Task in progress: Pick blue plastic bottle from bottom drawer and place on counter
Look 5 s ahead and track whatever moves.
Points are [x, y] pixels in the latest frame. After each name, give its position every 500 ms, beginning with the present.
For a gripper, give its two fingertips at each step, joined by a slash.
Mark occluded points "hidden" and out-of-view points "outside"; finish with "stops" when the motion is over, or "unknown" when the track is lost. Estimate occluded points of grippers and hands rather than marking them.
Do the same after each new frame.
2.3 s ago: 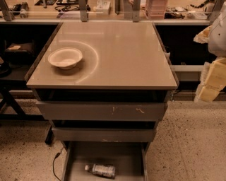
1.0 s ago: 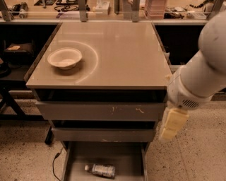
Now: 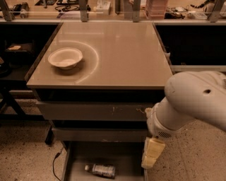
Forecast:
robot gripper with yellow padded fingers: [145, 167]/[146, 111] [138, 172]/[140, 120] [131, 177]/[133, 130] [125, 180]/[128, 137] [121, 180]/[124, 140] [117, 180]/[120, 143] [117, 180]/[119, 146] [114, 180]/[117, 149] [112, 180]/[115, 153] [111, 180]/[114, 158] [108, 180]/[110, 160]

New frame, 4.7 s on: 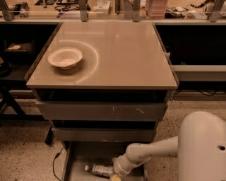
robot gripper with yellow padded fingers: [111, 180]/[113, 160] [107, 180]/[109, 160] [105, 180]/[107, 159] [104, 180]/[107, 157] [103, 180]/[107, 156] [103, 180]/[107, 156] [104, 180]/[108, 158] [102, 179]/[105, 161] [100, 176]/[103, 165] [100, 176]/[103, 165] [102, 176]/[105, 164]

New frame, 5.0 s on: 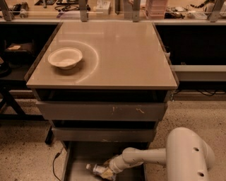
clear plastic bottle with blue label: [102, 172] [108, 168] [114, 165] [115, 165] [119, 164] [120, 161] [122, 159] [122, 156] [124, 150] [124, 144] [123, 139]
robot gripper with yellow padded fingers: [102, 176]/[105, 164] [107, 173]/[110, 161] [112, 170]/[116, 158] [113, 170]/[117, 157] [117, 170]/[121, 156] [118, 168]/[123, 153] [120, 166]/[124, 150] [120, 164]/[125, 147] [121, 159]/[126, 141] [121, 153]/[126, 134] [120, 149]/[126, 130]

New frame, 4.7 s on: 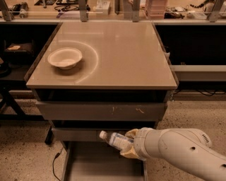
clear plastic bottle with blue label: [124, 144] [123, 137] [122, 125] [121, 112] [122, 105] [121, 93] [120, 82] [118, 69] [114, 61] [111, 57] [112, 58]
robot gripper with yellow padded fingers: [121, 153]/[126, 134] [120, 147]/[125, 127] [119, 135]/[124, 115] [119, 123]/[124, 102] [119, 116]/[125, 95] [118, 104]/[124, 83] [118, 93]/[123, 71] [117, 79]/[120, 58] [113, 70]/[116, 50] [111, 64]/[113, 46] [111, 65]/[113, 48]

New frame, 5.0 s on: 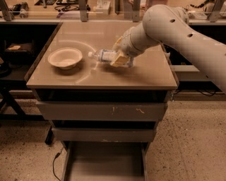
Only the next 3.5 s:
clear plastic bottle with blue label: [112, 58] [116, 58] [118, 58] [119, 58] stops
robot gripper with yellow padded fingers: [111, 65]/[113, 48] [115, 65]/[117, 49] [117, 65]/[119, 49] [117, 64]/[120, 48] [118, 63]/[121, 47] [120, 69]/[124, 40] [121, 74]/[126, 33] [124, 66]/[134, 21]

